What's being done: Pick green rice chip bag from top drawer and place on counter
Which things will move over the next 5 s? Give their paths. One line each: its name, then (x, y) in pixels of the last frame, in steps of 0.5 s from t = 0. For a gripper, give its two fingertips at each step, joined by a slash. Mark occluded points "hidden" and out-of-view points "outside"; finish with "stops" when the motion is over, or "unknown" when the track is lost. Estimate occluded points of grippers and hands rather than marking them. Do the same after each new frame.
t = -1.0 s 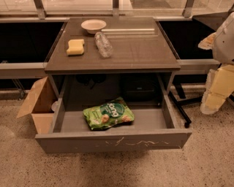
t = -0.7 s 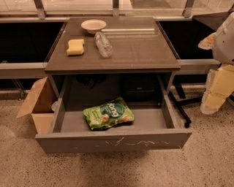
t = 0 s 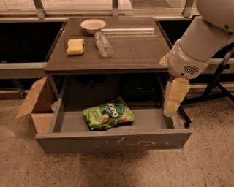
green rice chip bag: (109, 114) (109, 114) (109, 114) (109, 114) (109, 114) (109, 114) (109, 114) (109, 114) (109, 114) (108, 113) (113, 108)
robot gripper with yellow fingers: (167, 114)/(160, 62) (149, 118)/(140, 72) (133, 120)/(125, 77) (131, 120)/(123, 79) (124, 120)/(114, 82) (119, 121)/(109, 84) (114, 122)/(104, 86) (110, 125)/(101, 91) (107, 127)/(99, 100) (106, 123)/(103, 107) (111, 117)/(110, 101)

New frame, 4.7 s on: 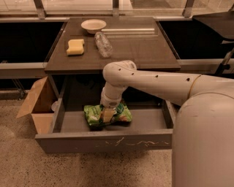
green rice chip bag: (108, 113) (116, 105) (124, 96) (130, 89) (143, 68) (153, 50) (152, 48) (153, 44) (152, 35) (151, 28) (152, 26)
robot gripper with yellow fingers: (106, 122)/(104, 109) (114, 114)/(114, 97) (122, 105)/(123, 85) (126, 98)/(128, 78) (139, 77)/(142, 56) (150, 60)/(153, 37) (149, 58)/(153, 36) (149, 53)/(153, 32) (149, 43)/(154, 24) (148, 35)/(154, 18) (148, 34)/(155, 18)

